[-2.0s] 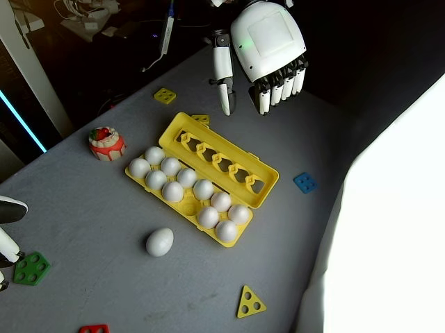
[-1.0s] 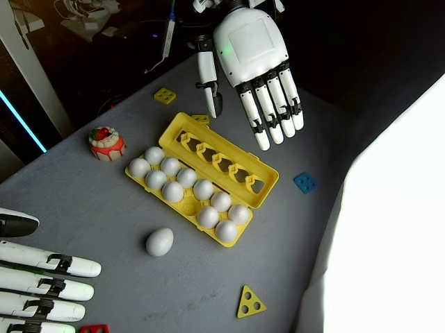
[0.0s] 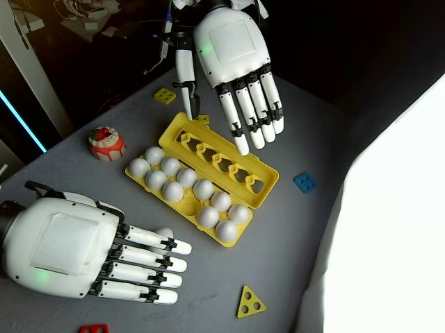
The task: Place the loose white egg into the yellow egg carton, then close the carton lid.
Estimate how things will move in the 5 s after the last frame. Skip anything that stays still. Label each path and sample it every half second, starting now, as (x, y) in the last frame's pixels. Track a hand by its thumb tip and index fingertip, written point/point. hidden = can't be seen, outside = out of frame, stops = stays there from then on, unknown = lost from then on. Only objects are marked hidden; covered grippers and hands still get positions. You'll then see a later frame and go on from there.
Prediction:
white egg: (160, 242) (160, 242) (160, 242) (160, 242) (160, 242) (160, 242) (160, 242) (160, 242) (160, 242) (160, 236) (171, 212)
left robot hand: (124, 217)/(191, 249) (140, 217)/(198, 254) (146, 218)/(199, 251) (148, 222)/(196, 252) (149, 225)/(194, 255) (151, 227)/(193, 256) (153, 226)/(194, 253) (153, 226)/(194, 252) (151, 227)/(187, 251) (149, 223)/(182, 245) (159, 202)/(191, 223)
right robot hand: (192, 120)/(245, 155) (189, 118)/(241, 153) (191, 118)/(242, 153) (192, 118)/(244, 151) (193, 118)/(247, 148) (196, 119)/(250, 147) (191, 116)/(247, 143) (187, 118)/(242, 143) (185, 120)/(238, 146) stops

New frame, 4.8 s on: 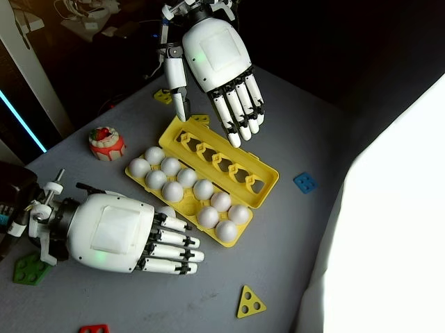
white egg: (163, 219) (181, 202) (192, 189) (192, 187) (192, 186) (194, 188) (195, 191) (193, 196) (191, 201) (190, 205) (190, 205)
left robot hand: (151, 209)/(184, 228) (172, 192)/(202, 215) (184, 180)/(209, 205) (184, 179)/(209, 202) (185, 178)/(208, 200) (186, 180)/(210, 203) (186, 180)/(212, 205) (177, 176)/(215, 205) (168, 172)/(218, 204) (151, 175)/(209, 212) (101, 206)/(158, 254)
right robot hand: (184, 121)/(236, 147) (186, 121)/(238, 147) (202, 119)/(254, 142) (204, 119)/(257, 140) (205, 118)/(259, 139) (206, 117)/(260, 138) (207, 116)/(261, 138) (216, 116)/(266, 135) (224, 116)/(271, 132) (229, 117)/(272, 131) (223, 127)/(255, 140)

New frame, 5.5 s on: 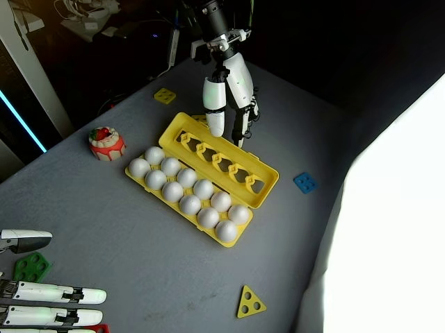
white egg: (190, 205) (189, 205) (188, 206) (188, 206) (188, 206) (185, 209) (181, 214) (181, 214) hidden hidden hidden
yellow egg carton: (202, 179) (201, 180) (201, 181) (201, 181) (201, 181) (199, 184) (195, 190) (187, 197) (185, 200) stops
left robot hand: (51, 237)/(106, 296) (48, 240)/(102, 298) (45, 242)/(98, 299) (45, 240)/(100, 296) (45, 239)/(100, 295) (45, 238)/(101, 294) (45, 238)/(100, 293) (45, 237)/(100, 292) (45, 236)/(101, 289) (45, 235)/(99, 287) (44, 234)/(74, 285)
right robot hand: (217, 136)/(238, 148) (217, 140)/(239, 150) (218, 143)/(240, 152) (219, 142)/(241, 153) (216, 144)/(238, 152) (211, 146)/(234, 153) (197, 143)/(229, 162) (147, 144)/(189, 169) (130, 150)/(174, 176) (131, 149)/(177, 176) (161, 134)/(198, 147)

